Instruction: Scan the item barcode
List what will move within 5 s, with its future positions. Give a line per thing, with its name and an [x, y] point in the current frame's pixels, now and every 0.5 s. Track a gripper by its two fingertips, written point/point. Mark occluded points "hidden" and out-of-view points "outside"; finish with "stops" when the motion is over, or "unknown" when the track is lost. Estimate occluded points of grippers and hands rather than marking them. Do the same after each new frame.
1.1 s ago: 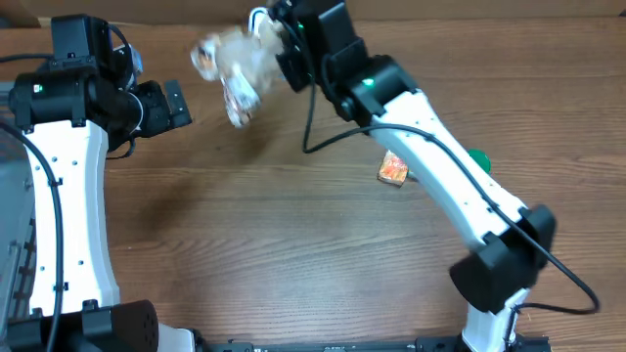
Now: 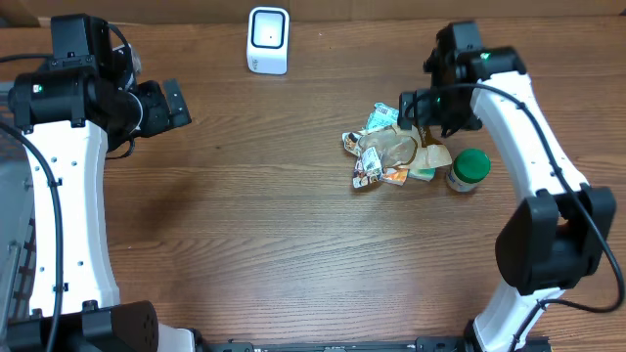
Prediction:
robot's left gripper: [135, 132]/[187, 111] [135, 132]/[187, 111] [135, 132]/[187, 111] [135, 132]/[187, 111] [135, 132]/[187, 111] [135, 132]/[187, 111] [135, 132]/[187, 111] [133, 129]/[189, 111] [114, 151]/[175, 140] [142, 200]/[199, 197] [151, 207]/[206, 206]
robot's right gripper: [402, 122]/[448, 120] [446, 119]/[508, 111] [449, 135]/[511, 126] [440, 124]/[499, 113] [436, 187]/[489, 176] [432, 201]/[481, 193] stops

